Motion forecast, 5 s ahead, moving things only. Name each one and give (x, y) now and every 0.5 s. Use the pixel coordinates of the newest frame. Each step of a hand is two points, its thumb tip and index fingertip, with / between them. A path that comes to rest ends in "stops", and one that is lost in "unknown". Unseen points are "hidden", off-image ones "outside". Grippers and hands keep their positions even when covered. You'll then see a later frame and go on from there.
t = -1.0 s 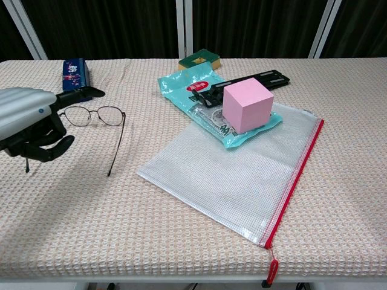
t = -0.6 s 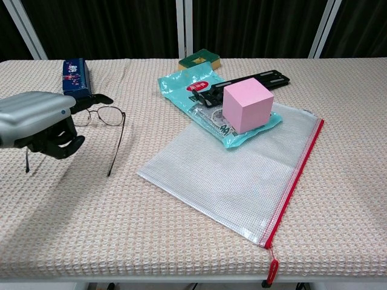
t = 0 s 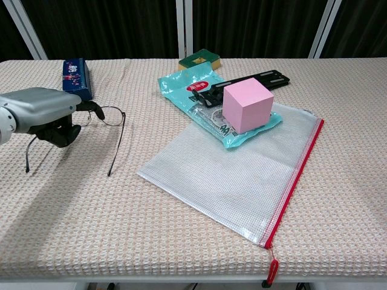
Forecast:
thin metal-framed eyeglasses: (83, 130) (83, 112) (81, 106) (80, 100) (81, 100) (91, 100) (93, 105) (94, 106) (94, 106) (94, 106) (75, 108)
left robot hand: (79, 127)/(102, 118) (71, 118)/(93, 110) (64, 116)/(90, 104) (0, 150)/(10, 139) (3, 123)/(9, 90) (44, 106)/(60, 80) (51, 99)/(65, 72) (47, 41)/(56, 0) (128, 97)/(149, 68) (120, 103)/(135, 79) (91, 112)/(106, 88)

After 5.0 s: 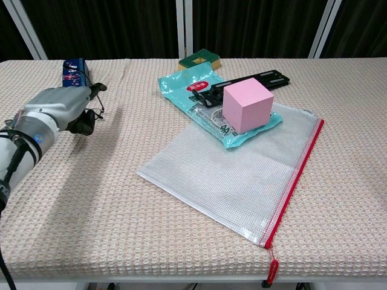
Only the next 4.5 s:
thin metal-framed eyeglasses: (75, 108) (67, 108) (65, 108) (64, 111) (64, 114) stops
left robot hand: (91, 112)/(106, 88) (85, 105)/(98, 79) (69, 98)/(81, 71) (54, 110)/(65, 85) (50, 122)/(61, 99) (52, 127)/(63, 105) (50, 122)/(63, 99) (51, 129)/(67, 106) (51, 129)/(67, 106) outside

